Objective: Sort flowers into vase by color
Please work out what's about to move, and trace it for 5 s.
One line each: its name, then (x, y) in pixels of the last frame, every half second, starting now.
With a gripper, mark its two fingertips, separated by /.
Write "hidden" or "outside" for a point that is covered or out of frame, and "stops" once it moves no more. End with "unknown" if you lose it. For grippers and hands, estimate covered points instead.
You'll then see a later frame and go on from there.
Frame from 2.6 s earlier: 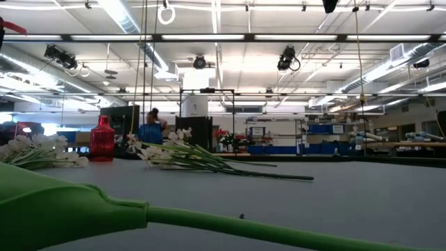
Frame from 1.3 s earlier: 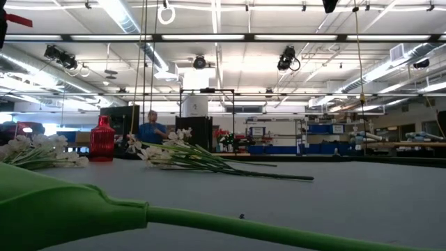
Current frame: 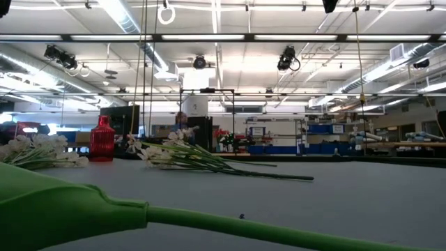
robot's left gripper: outside outside outside outside outside outside outside (96, 23)/(74, 7) (147, 86)/(153, 75) (149, 91)/(160, 80) (147, 94)/(158, 83)
robot's right gripper: outside outside outside outside outside outside outside outside outside outside (247, 60)/(254, 69)

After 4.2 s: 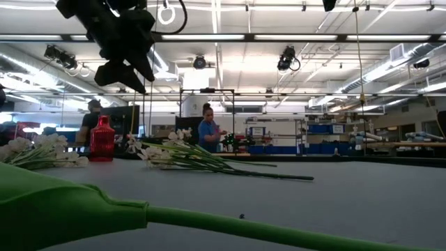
yellow tulip: (216, 159) (216, 159) (216, 159) (216, 159) (219, 159) (221, 139) (205, 79) (192, 38) (172, 34) (152, 30) (127, 40)
robot's left gripper: (145, 92)/(153, 81) (147, 92)/(158, 82) (148, 94)/(159, 84) (154, 92)/(164, 83) (156, 98)/(167, 89) (161, 98)/(171, 88) (177, 80)/(186, 69) (190, 39)/(194, 27) (191, 34)/(191, 33) (161, 43)/(161, 43) (115, 45)/(115, 45)
robot's right gripper: outside outside/(278, 9) (239, 95)/(247, 101) (231, 143)/(240, 145) (233, 165)/(240, 165) (244, 162)/(244, 162) (204, 78)/(204, 78) (195, 46)/(195, 46) (195, 46)/(195, 46) (213, 67)/(218, 74) (212, 66)/(217, 74)

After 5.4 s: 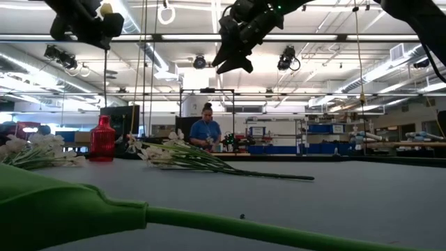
yellow tulip: (106, 50) (104, 66) (104, 78) (104, 81) (101, 81) stops
white flower bunch: (195, 158) (195, 158) (195, 158) (195, 158) (195, 158) (195, 158) (195, 158) (195, 158) (195, 158) (193, 158) (189, 127)
robot's left gripper: (108, 49)/(109, 49) (109, 64)/(110, 64) (102, 77)/(114, 75) (102, 63)/(115, 58) (85, 23)/(98, 17) (127, 3)/outside (156, 14)/(161, 1) outside outside outside outside
robot's right gripper: (212, 65)/(217, 73) (212, 66)/(217, 73) (217, 70)/(222, 77) (215, 67)/(219, 75) (216, 66)/(221, 75) (229, 80)/(234, 90) (237, 81)/(242, 92) (242, 92)/(247, 103) (214, 106)/(221, 118) (200, 162)/(210, 171) (198, 143)/(199, 145)

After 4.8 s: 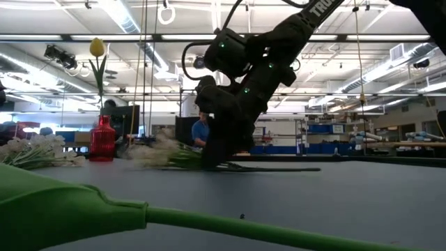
yellow tulip: (99, 81) (99, 81) (99, 81) (99, 81) (99, 81) (99, 81) (99, 81) (99, 81) (99, 81) (99, 81) (86, 80)
white flower bunch: (191, 158) (187, 79) (194, 24) (202, 1) (201, 1) (179, 6) (137, 17) (125, 36) (125, 39) (119, 32) (83, 18)
robot's left gripper: outside outside outside outside outside outside (142, 23)/(143, 23) (129, 44)/(129, 44) (128, 46)/(129, 46) (124, 43)/(125, 43) (89, 22)/(89, 22)
robot's right gripper: (204, 169)/(207, 172) (191, 91)/(191, 92) (194, 12)/(194, 13) outside outside outside/(193, 2) (193, 3)/(194, 16) (193, 4)/(194, 16) (193, 7)/(194, 19) (196, 11)/(197, 23) (197, 13)/(197, 25)

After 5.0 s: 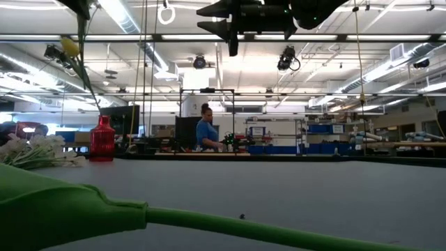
yellow tulip: (86, 80) (92, 81) stops
white flower bunch: (83, 18) (124, 29) (122, 39) (118, 45) (114, 46) (114, 44) (114, 45) (115, 54) (117, 67) (120, 80) (122, 89)
robot's left gripper: (89, 22)/(89, 22) (127, 35)/(128, 35) (127, 50)/(128, 50) (121, 52)/(122, 52) (120, 50)/(121, 50) (119, 51)/(120, 51) (120, 46)/(121, 46) (120, 56)/(121, 56) (113, 62)/(120, 63) (95, 45)/(113, 46) (90, 15)/(106, 12)
robot's right gripper: (197, 13)/(197, 25) (196, 12)/(196, 24) (196, 13)/(196, 25) (197, 16)/(197, 28) (199, 21)/(199, 32) (199, 22)/(199, 34) (199, 24)/(200, 35) (198, 22)/(198, 34) (196, 21)/(197, 33) (197, 22)/(198, 37) (195, 19)/(196, 36)

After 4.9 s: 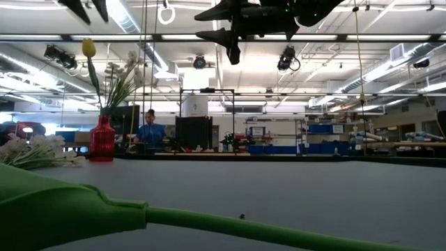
white flower bunch: (33, 155) (33, 155) (33, 155) (33, 155) (34, 155) (47, 155) (92, 156) (110, 157) (105, 156) (88, 146) (117, 116)
robot's left gripper: (89, 27)/(106, 26) (83, 2)/outside (102, 8)/(106, 3) (99, 15)/(99, 6) (90, 17)/(87, 7) (95, 24)/(92, 15) (95, 25)/(93, 17) (97, 24)/(95, 16) stops
robot's right gripper: (196, 19)/(196, 35) (197, 42)/(202, 58) (192, 49)/(201, 66) (118, 77)/(132, 96) (26, 112)/(54, 124) outside/(44, 159) (71, 159)/(106, 150) (77, 111)/(113, 127) (79, 171)/(110, 178) (92, 170)/(94, 171) (138, 93)/(140, 93)

